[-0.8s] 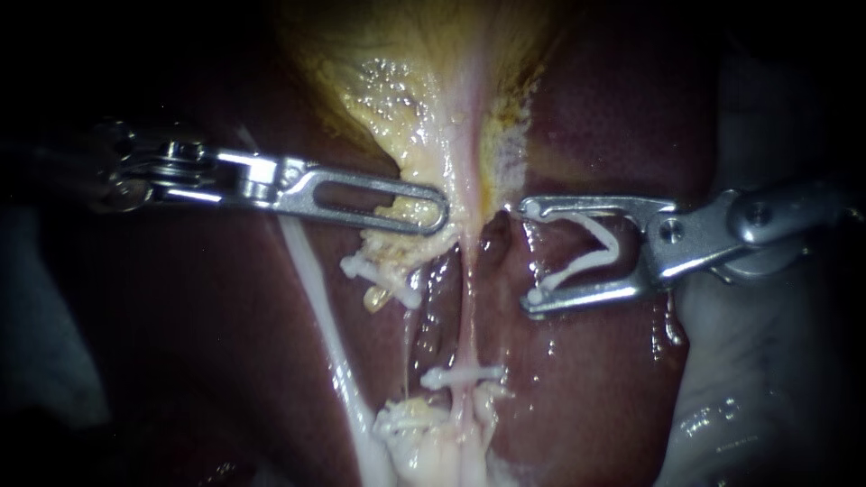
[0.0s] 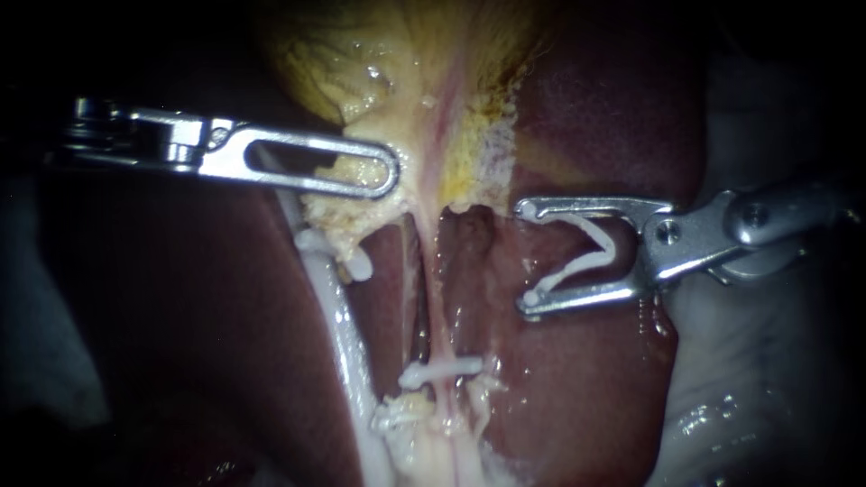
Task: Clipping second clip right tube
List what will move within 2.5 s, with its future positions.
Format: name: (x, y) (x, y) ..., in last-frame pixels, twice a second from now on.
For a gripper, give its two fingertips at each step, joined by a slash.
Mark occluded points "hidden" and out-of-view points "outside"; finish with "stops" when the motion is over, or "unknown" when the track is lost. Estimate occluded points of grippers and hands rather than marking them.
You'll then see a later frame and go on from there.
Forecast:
white surgical clip: (571, 256) (534, 294) (487, 326) (451, 346) (437, 357) (441, 349)
right gripper: (517, 208)/(521, 307) (483, 256)/(484, 341) (445, 295)/(437, 367) (413, 318)/(407, 383) (394, 350)/(387, 384) (399, 342)/(396, 361)

